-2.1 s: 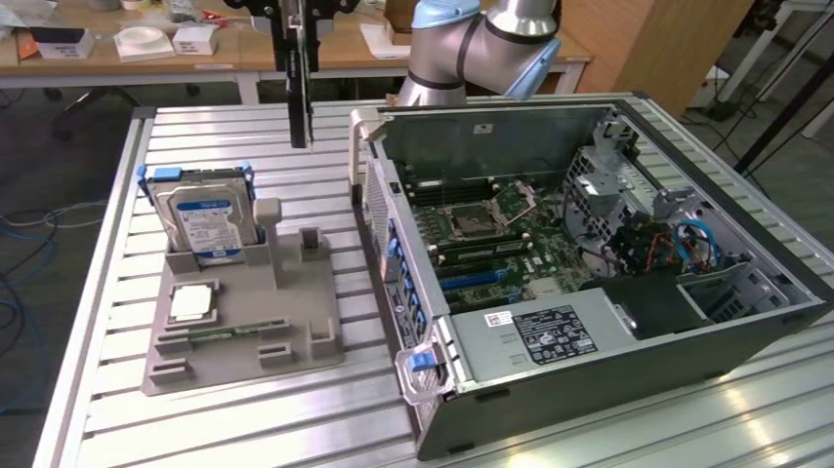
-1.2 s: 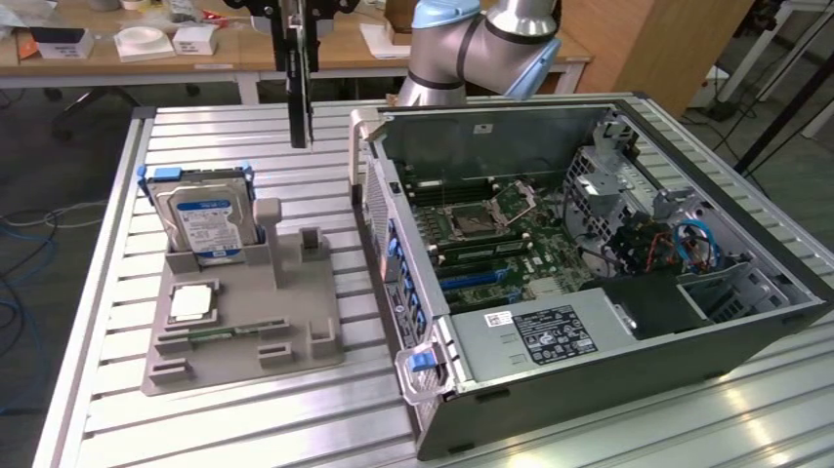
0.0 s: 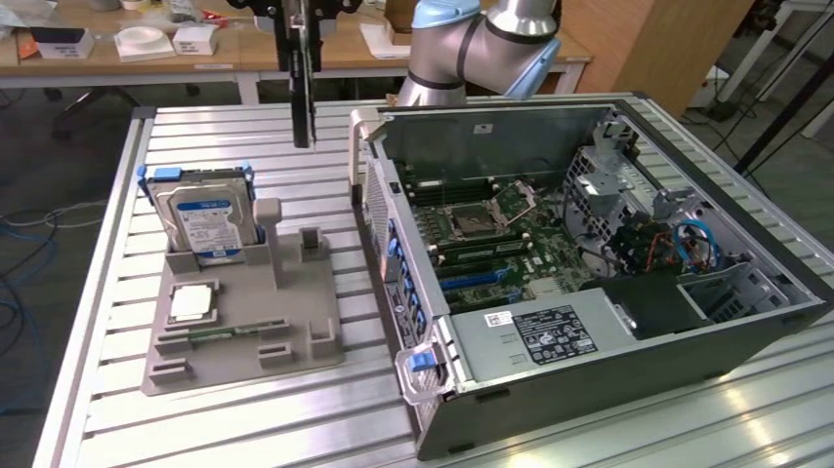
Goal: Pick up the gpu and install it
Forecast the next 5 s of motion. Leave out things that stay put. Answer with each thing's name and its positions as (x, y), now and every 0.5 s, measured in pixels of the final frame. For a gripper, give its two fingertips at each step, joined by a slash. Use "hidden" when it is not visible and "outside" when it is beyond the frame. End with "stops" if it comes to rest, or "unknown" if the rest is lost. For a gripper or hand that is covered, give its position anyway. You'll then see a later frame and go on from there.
graphics card: (302, 85) (323, 83) (345, 81) (366, 80) (386, 79) (402, 79) (418, 78) (434, 77) (448, 76) (460, 75) (472, 75)
gripper: (311, 71)/(288, 70) (328, 70)/(305, 70) (353, 70)/(331, 70) (375, 70)/(354, 69) (391, 69)/(371, 69) (409, 69)/(389, 68) (426, 68)/(406, 68) (442, 68)/(423, 68) (457, 67)/(438, 67) (470, 67)/(452, 67) (483, 67)/(465, 67)

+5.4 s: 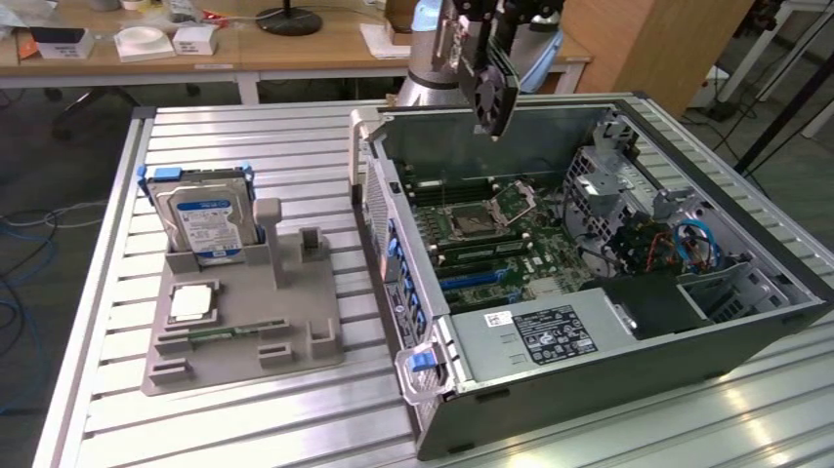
graphics card: (482, 74) (490, 74) (498, 73) (506, 73) (512, 72) (516, 71) (524, 71) (530, 70) (535, 69) stops
gripper: (492, 66)/(474, 66) (502, 66)/(485, 66) (511, 66)/(494, 66) (519, 66)/(502, 66) (525, 66)/(508, 66) (526, 66)/(510, 66) (536, 65)/(519, 65) (544, 65)/(527, 65) (548, 65)/(532, 65) stops

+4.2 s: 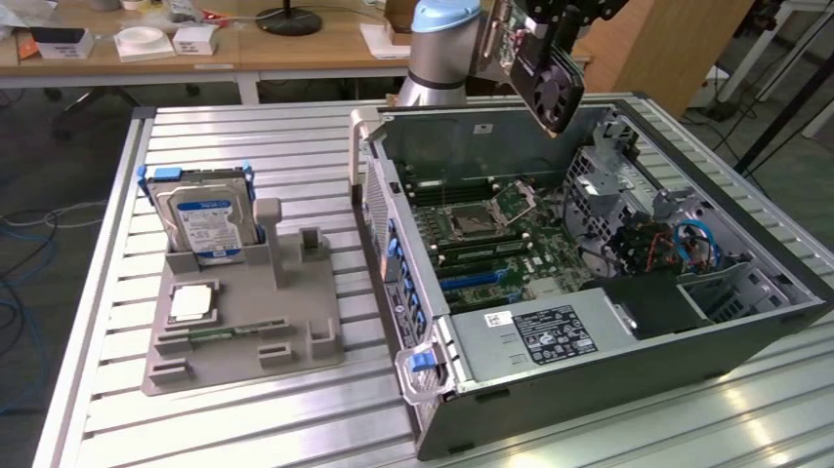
graphics card: (537, 69) (537, 71) (538, 72) (538, 74) (538, 75) (540, 83) (542, 90) (544, 97) (545, 104) (542, 111) (540, 118)
gripper: (550, 65)/(534, 65) (552, 65)/(536, 65) (552, 65)/(536, 65) (552, 66)/(536, 67) (551, 72)/(535, 72) (552, 79)/(536, 80) (555, 87)/(540, 87) (558, 95)/(543, 95) (557, 103)/(542, 104) (555, 111)/(540, 112) (552, 119)/(538, 120)

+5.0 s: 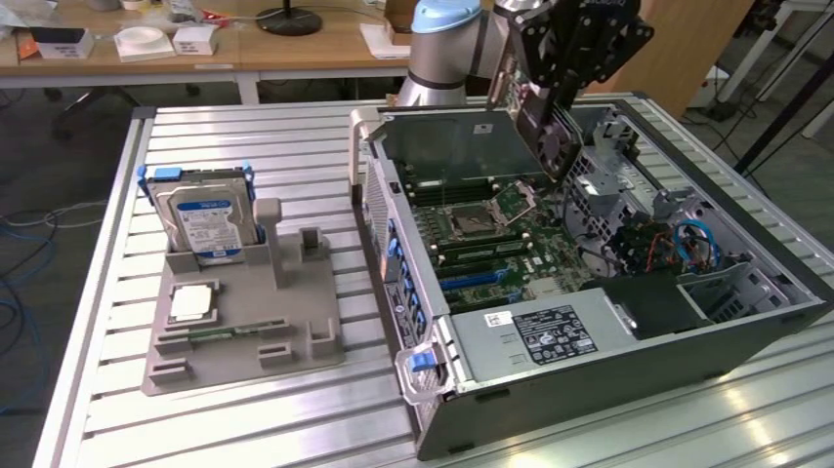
graphics card: (540, 118) (537, 123) (535, 127) (537, 130) stops
gripper: (552, 119)/(538, 120) (549, 126)/(535, 127) (547, 133)/(533, 134) (547, 139)/(533, 140) (554, 140)/(540, 141) stops

